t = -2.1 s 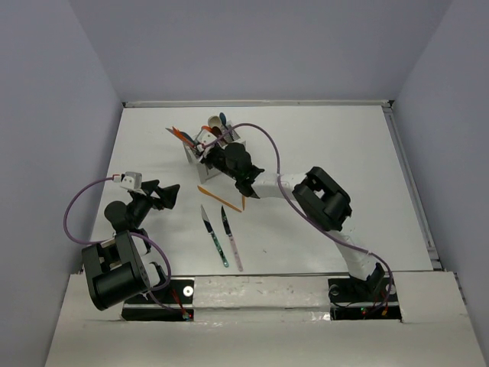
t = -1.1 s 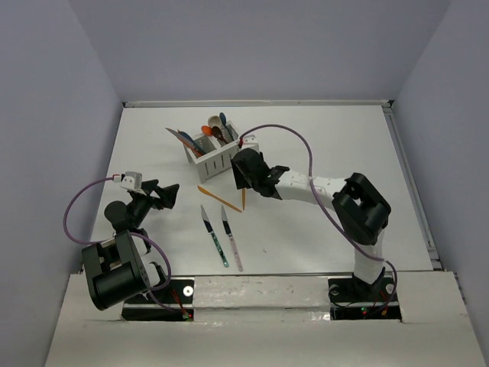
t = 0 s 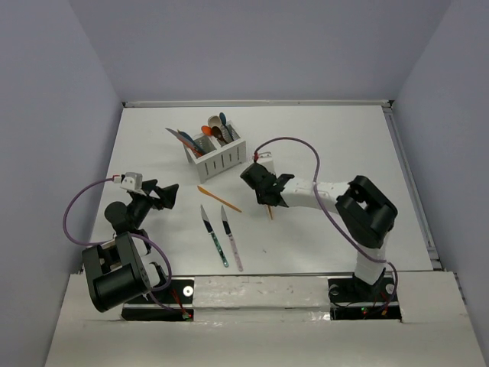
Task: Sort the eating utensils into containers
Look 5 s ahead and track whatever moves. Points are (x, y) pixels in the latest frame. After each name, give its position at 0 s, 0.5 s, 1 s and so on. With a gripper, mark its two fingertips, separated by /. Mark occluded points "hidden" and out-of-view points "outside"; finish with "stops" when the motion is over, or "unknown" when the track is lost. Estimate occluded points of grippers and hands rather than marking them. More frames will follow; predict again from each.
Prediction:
yellow-orange spoon: (267, 197) (235, 135) (204, 105) (216, 118) (220, 132) (221, 136) (220, 138) stops
yellow-orange plastic knife: (219, 199) (219, 199) (219, 199) (219, 199) (219, 199) (219, 199) (219, 199) (219, 199) (222, 201) (239, 207) (243, 195)
robot's right gripper: (266, 194)/(267, 194) (246, 140)/(247, 140) (205, 105)/(205, 105) (214, 123)/(215, 123) (213, 136)/(221, 130) (208, 148)/(221, 135) (215, 198)/(226, 188) (213, 200)/(221, 192) (218, 200)/(218, 200) (239, 204)/(239, 204) (242, 196)/(242, 196)

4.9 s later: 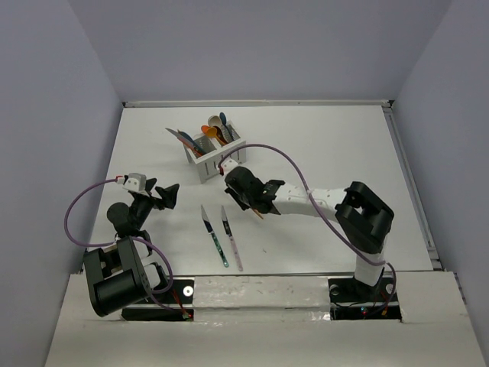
yellow-orange plastic knife: (245, 202) (227, 148) (209, 148) (204, 149) (203, 150) (198, 140) (193, 134) (191, 141) (193, 145) stops
robot's left gripper: (156, 178)/(178, 184) (172, 150)/(191, 168) (187, 146)/(202, 157) (190, 142)/(203, 148) (204, 146)/(206, 146) (199, 134)/(199, 134) (190, 125)/(190, 125) (188, 133)/(193, 134) (167, 126)/(183, 126) (130, 146)/(154, 143) (136, 173)/(157, 170)
robot's right gripper: (241, 196)/(241, 196) (228, 150)/(228, 150) (208, 151)/(208, 151) (204, 153)/(204, 153) (203, 154)/(203, 154) (201, 156)/(215, 146) (224, 168)/(241, 159) (230, 186)/(247, 178) (227, 221)/(240, 213) (228, 244)/(237, 237) (236, 237)/(237, 237)

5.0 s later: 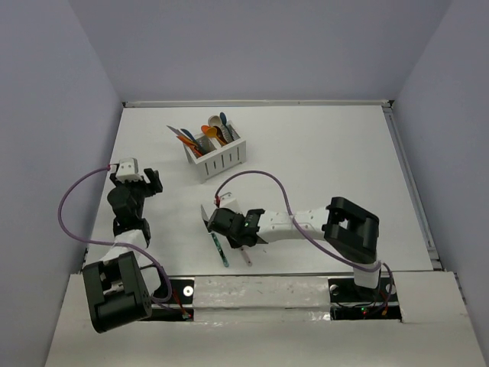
pink-handled knife: (235, 236) (222, 189) (186, 113) (189, 129) (189, 144) stops
green-handled knife: (214, 236) (214, 236) (214, 236) (214, 236) (214, 236) (214, 236) (214, 236) (215, 235) (221, 232) (209, 167) (195, 121)
robot's right gripper: (236, 237)/(237, 237) (226, 197)/(228, 195) (187, 119)/(189, 117) (190, 134)/(191, 132) (191, 152)/(203, 141) (181, 174)/(197, 158) (205, 238)/(220, 225) (215, 240)/(218, 238) (226, 236)/(226, 236) (215, 155)/(215, 155) (192, 127)/(192, 127)

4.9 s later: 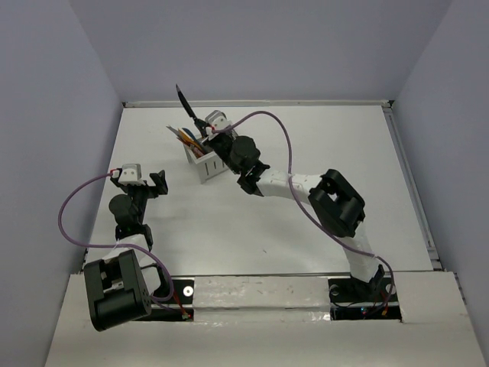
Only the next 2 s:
green-handled knife: (195, 119) (196, 132) (195, 140) stops
robot's right gripper: (194, 121)/(194, 121) (195, 138)/(196, 137) (196, 148)/(205, 138) (215, 128)/(234, 117) (318, 160)/(338, 168)

